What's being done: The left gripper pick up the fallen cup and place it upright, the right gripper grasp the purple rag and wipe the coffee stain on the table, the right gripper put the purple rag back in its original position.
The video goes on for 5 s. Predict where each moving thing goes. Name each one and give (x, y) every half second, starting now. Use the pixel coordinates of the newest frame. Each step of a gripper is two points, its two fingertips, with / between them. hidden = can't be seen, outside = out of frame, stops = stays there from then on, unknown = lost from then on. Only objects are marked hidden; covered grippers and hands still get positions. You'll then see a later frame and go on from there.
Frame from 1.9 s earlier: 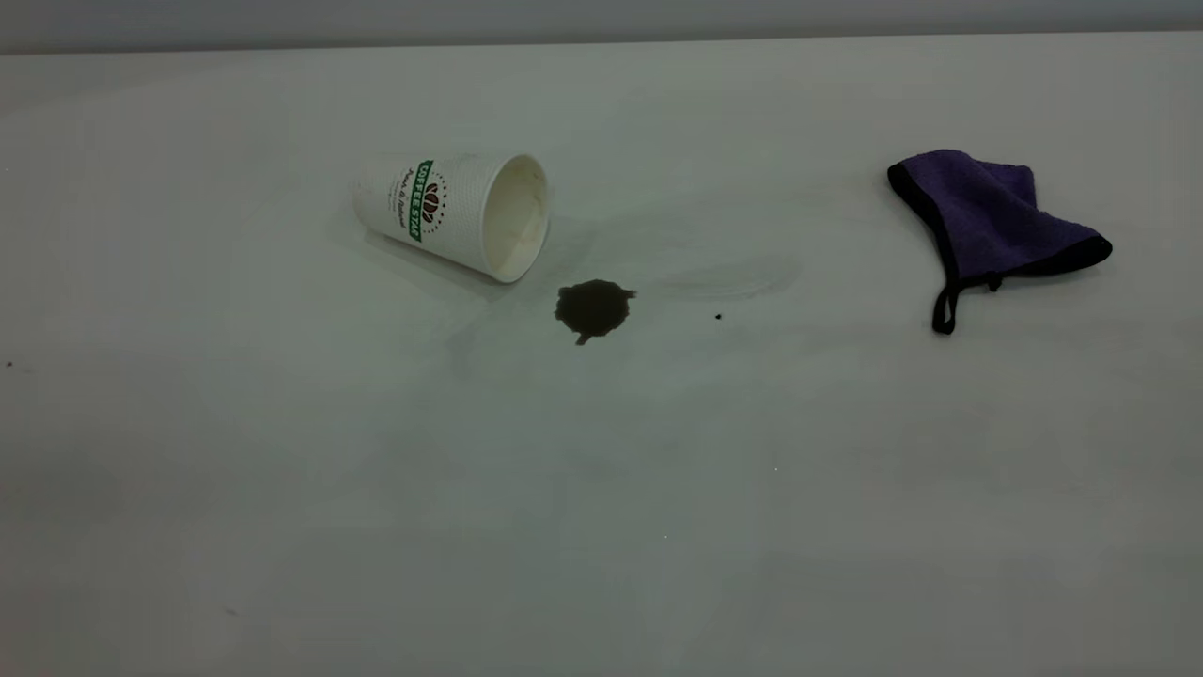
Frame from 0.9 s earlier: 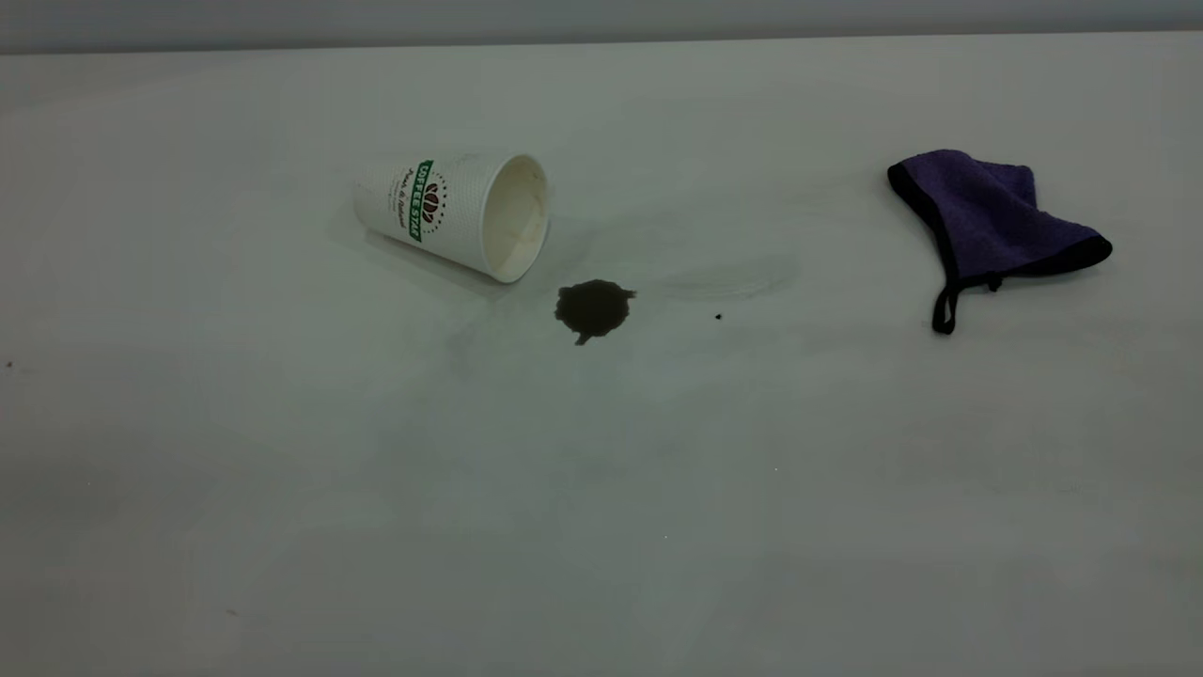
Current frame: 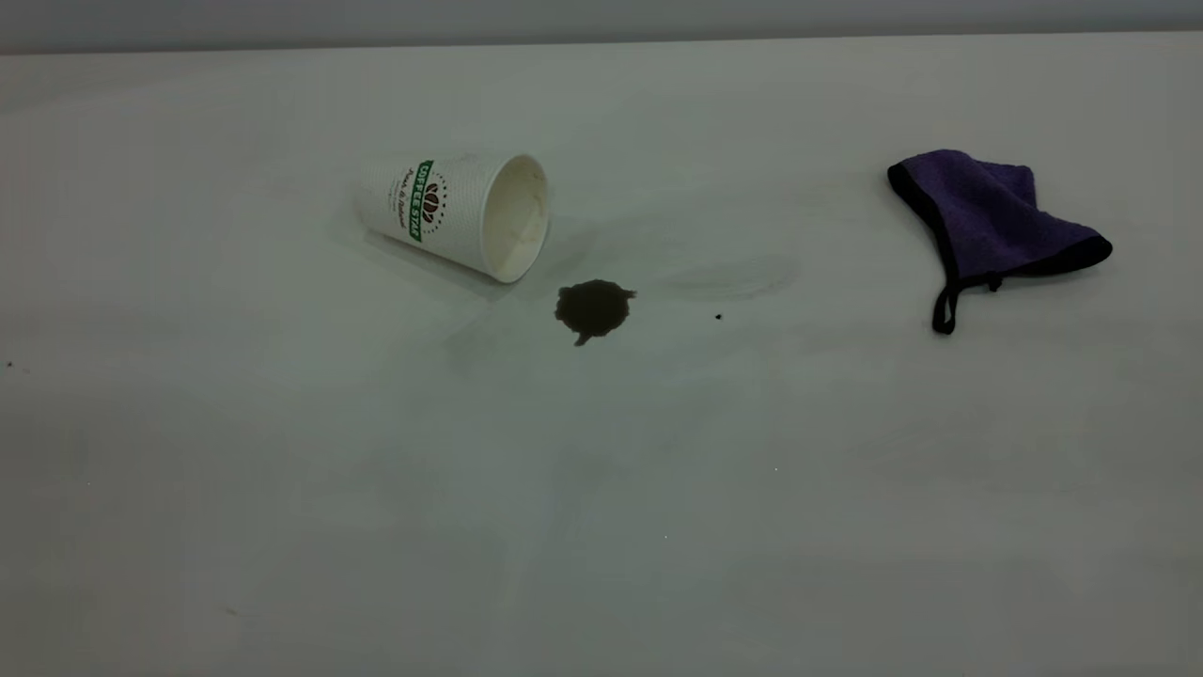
white paper cup: (457, 213) (457, 213) (457, 213) (457, 213) (448, 204) (428, 199) (418, 144) (452, 46) (449, 94) (461, 143) (461, 143)
robot's left gripper: outside outside outside (412, 44)/(496, 128) (439, 94)/(503, 176) (453, 99)/(509, 176) (403, 87)/(406, 92) outside (394, 51)/(398, 52) (388, 82)/(444, 93) outside

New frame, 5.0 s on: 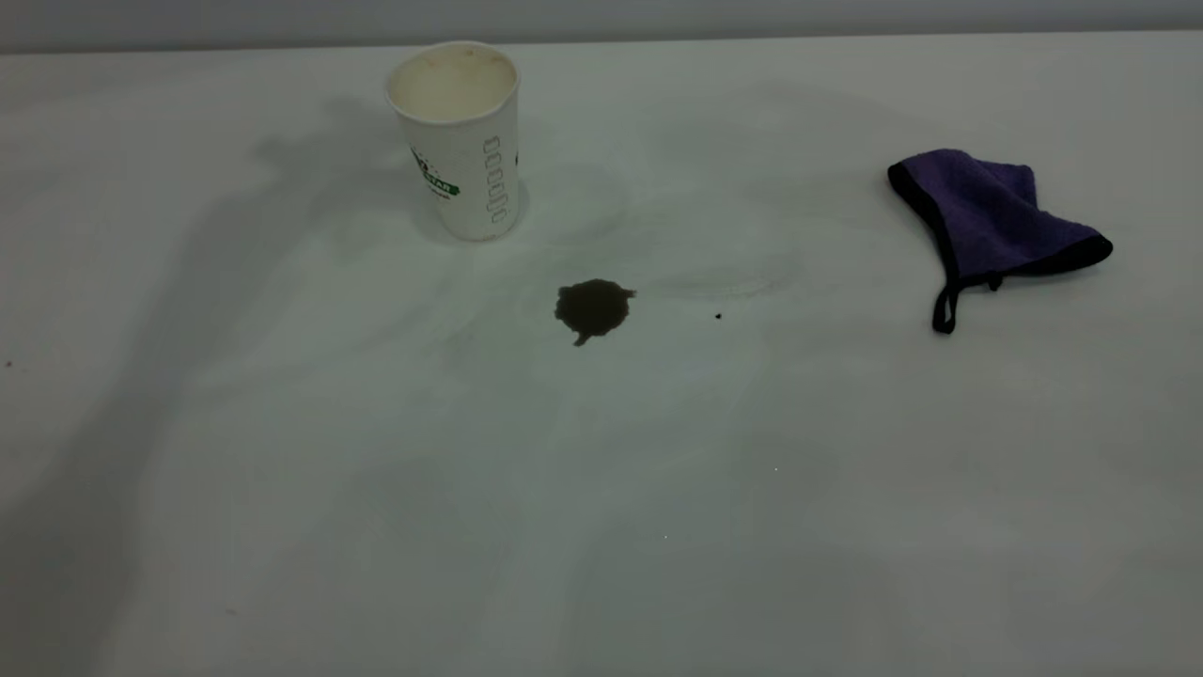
robot's right gripper: outside outside outside outside outside outside outside outside outside outside (1003, 164)/(1094, 141)

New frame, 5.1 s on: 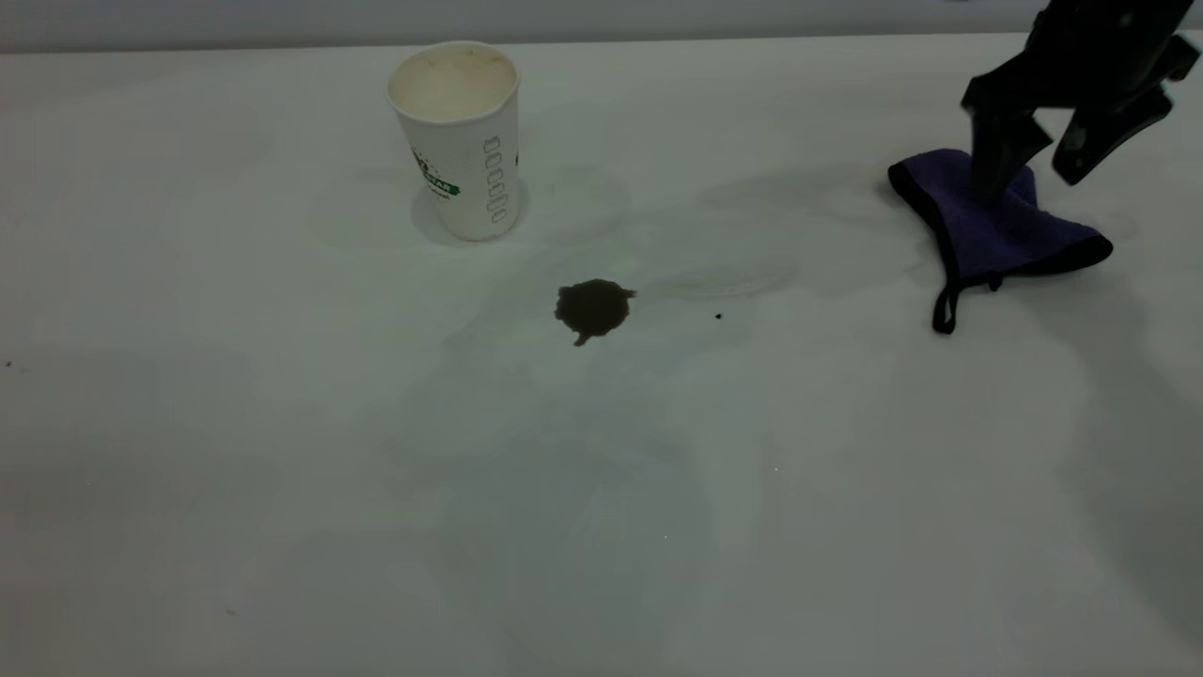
purple rag with black trim: (991, 222) (991, 222) (992, 216) (742, 213) (537, 289) (540, 309) (718, 265) (847, 248) (948, 245) (1028, 243) (1028, 243)
robot's right gripper: (987, 180)/(1074, 158) (972, 196)/(1047, 165) (989, 204)/(998, 201) (747, 160)/(754, 157) (508, 265)/(516, 260) (543, 312)/(551, 309) (731, 246)/(739, 246) (962, 224)/(981, 224) outside outside outside

